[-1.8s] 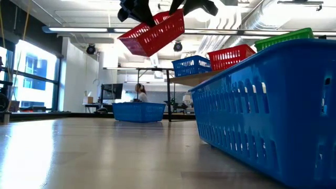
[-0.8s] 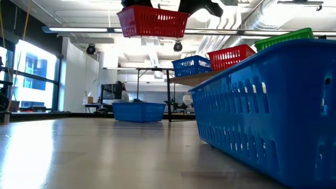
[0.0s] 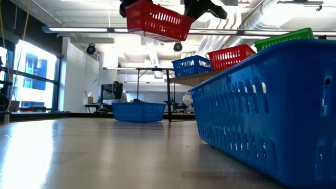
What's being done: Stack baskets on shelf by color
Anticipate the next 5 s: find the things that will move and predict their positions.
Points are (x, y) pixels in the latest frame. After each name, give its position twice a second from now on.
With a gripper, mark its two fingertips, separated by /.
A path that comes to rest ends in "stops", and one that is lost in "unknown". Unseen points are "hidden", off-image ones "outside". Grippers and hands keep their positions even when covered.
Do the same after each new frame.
red plastic basket: (158, 22) (160, 32) (178, 23) (203, 19) (226, 19) (233, 24) (236, 29) (234, 40) (234, 48) (234, 55) (234, 57)
robot's left gripper: (154, 14)/(157, 7) (151, 10)/(154, 3) (146, 1)/outside (145, 2)/outside (143, 7)/(147, 0) (142, 9)/(147, 3) (142, 9)/(147, 3) (142, 9)/(147, 3) (142, 9)/(147, 3) (142, 9)/(147, 3) (139, 13)/(144, 7)
robot's right gripper: (183, 29)/(183, 29) (184, 30)/(184, 30) (198, 17)/(198, 17) (219, 13)/(219, 13) (242, 10)/(242, 10) (246, 24)/(246, 24) (247, 38)/(247, 38) (244, 47)/(244, 47) (245, 50)/(245, 50) (245, 50)/(248, 53) (244, 35)/(246, 39)

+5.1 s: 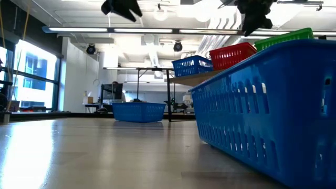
blue plastic basket: (139, 112) (139, 112) (139, 112) (139, 112) (139, 112) (139, 112) (139, 112) (132, 112) (130, 103) (127, 66) (129, 42)
robot's left gripper: (136, 17)/(141, 12) (129, 42)/(136, 40) (134, 60)/(139, 58) (137, 77)/(132, 77) (133, 92)/(126, 91) (133, 96)/(127, 96) (133, 103)/(129, 103) (131, 103)/(130, 103) (129, 90)/(129, 90) (119, 53)/(119, 53) (110, 27)/(110, 27)
robot's right gripper: (243, 33)/(245, 37) (236, 26)/(238, 30) (235, 25)/(237, 29) (234, 24)/(235, 28) (234, 24)/(235, 28) (232, 23)/(233, 27) (232, 23)/(233, 27) (231, 23)/(233, 27) (224, 20)/(226, 24) (210, 2)/(213, 9) outside

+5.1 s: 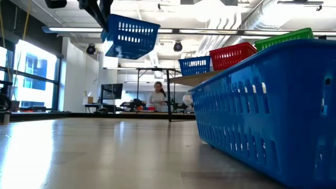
blue plastic basket: (130, 37) (135, 27) (140, 17) (143, 17) (149, 19) (152, 22) (153, 22) (153, 23) (155, 31) (165, 34) (175, 37)
robot's left gripper: (109, 24)/(109, 25) (109, 19)/(109, 19) (114, 4)/(114, 5) (113, 1)/(113, 1) (127, 11)/(127, 12) (128, 12)/(127, 12) (134, 7)/(130, 10) (142, 3)/(130, 10) (137, 5)/(125, 13) outside/(128, 7) outside/(121, 2)
robot's right gripper: outside outside/(181, 1) outside/(176, 5) outside/(175, 7) (170, 5)/(178, 18) (167, 22)/(172, 28) (168, 26)/(168, 26) (168, 30)/(168, 30) (170, 36)/(171, 36) (179, 38)/(179, 38) (191, 33)/(191, 33)

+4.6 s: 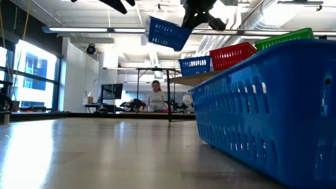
blue plastic basket: (167, 34) (177, 38) (187, 41) (195, 47) (196, 50) (194, 52) (194, 53) (194, 61) (194, 64) stops
robot's left gripper: outside/(127, 6) (122, 0)/(118, 3) outside stops
robot's right gripper: (181, 36)/(181, 36) (194, 35)/(194, 35) (204, 44)/(204, 44) (213, 48)/(213, 48) (213, 50)/(213, 50) (211, 53)/(211, 53) (211, 53)/(211, 53) (210, 53)/(212, 54) (210, 48)/(216, 51) (197, 37)/(202, 40) (193, 44)/(196, 47)

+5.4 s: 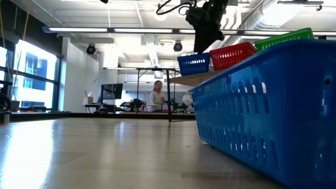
robot's left gripper: outside outside outside outside outside (97, 4)/(96, 1) (80, 14)/(77, 8) (42, 32)/(30, 24) outside outside outside
robot's right gripper: (195, 53)/(198, 55) (195, 63)/(197, 63) (189, 63)/(190, 63) (187, 61)/(191, 63) (190, 44)/(194, 47) (190, 12)/(194, 19) outside outside outside stops

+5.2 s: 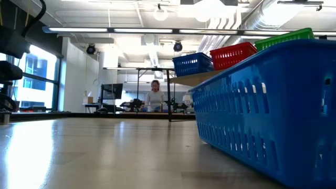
green plastic basket: hidden (2, 100) (51, 57) (109, 42) (130, 48) (134, 57) (145, 54) (150, 52) (152, 46) (163, 36) (175, 24)
robot's left gripper: outside outside (65, 59)/(65, 59) (116, 35)/(116, 35) (124, 34)/(124, 34) (129, 44)/(129, 44) (138, 43)/(138, 43) (142, 40)/(142, 40) (142, 39)/(143, 38) (140, 39)/(143, 31) (136, 18)/(138, 6)
robot's right gripper: outside outside outside outside/(185, 1) outside/(167, 15) (151, 20)/(161, 32) (152, 31)/(162, 41) (162, 43)/(166, 46) (168, 47)/(168, 47) (180, 53)/(180, 53) (187, 47)/(187, 47)

